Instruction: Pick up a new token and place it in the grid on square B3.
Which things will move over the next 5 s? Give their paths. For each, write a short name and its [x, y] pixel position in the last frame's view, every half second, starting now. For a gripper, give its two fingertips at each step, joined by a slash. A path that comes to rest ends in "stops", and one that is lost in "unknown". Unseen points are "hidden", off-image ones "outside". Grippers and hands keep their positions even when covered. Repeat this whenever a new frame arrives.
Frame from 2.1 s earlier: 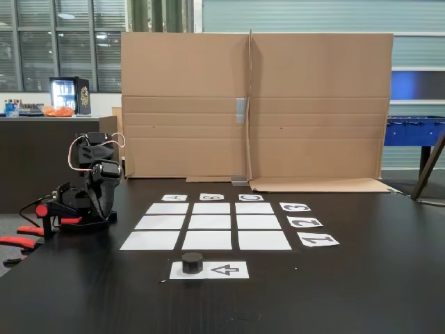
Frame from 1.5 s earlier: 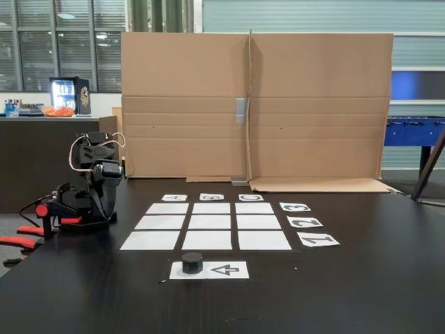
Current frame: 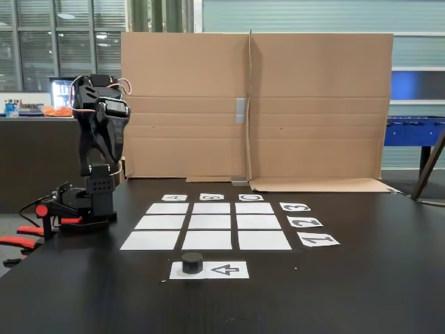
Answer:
black cylindrical token: [193, 263] [193, 263] [193, 263] [193, 263] [193, 263] [193, 263] [193, 263] [188, 261] [184, 260] [182, 244] [186, 213]
black robot gripper: [115, 164]/[118, 162] [123, 185]/[148, 157] [132, 205]/[167, 184] [143, 219]/[183, 204] [156, 231]/[200, 222] [172, 244]/[219, 240] [176, 252]/[223, 250] [176, 256]/[212, 256] [175, 261]/[200, 261] [176, 249]/[194, 249] [180, 218]/[198, 217]

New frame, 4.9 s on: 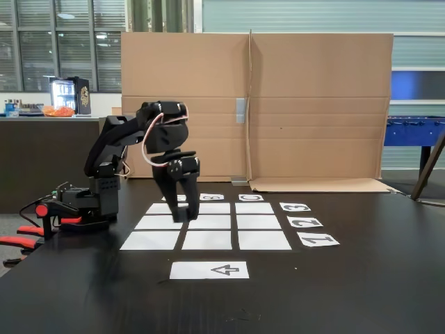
black cylindrical token: [182, 214] [203, 206] [219, 189] [221, 185] [218, 190] [215, 199] [214, 203] stops
black robot gripper: [177, 220]/[194, 219] [196, 210]/[214, 210] [211, 193]/[229, 192] [213, 188]/[230, 187] [211, 193]/[227, 192] [207, 201]/[223, 201] [205, 206]/[223, 205] [205, 202]/[234, 199] [214, 179]/[245, 169] [222, 161]/[255, 142] [190, 163]/[225, 138]

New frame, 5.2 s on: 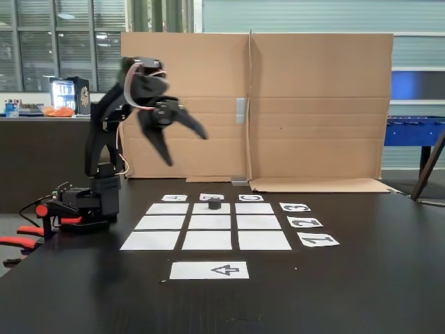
black robot gripper: [171, 166]/[207, 138] [125, 181]/[132, 172] [115, 207]/[118, 206] [115, 219]/[118, 218] stops

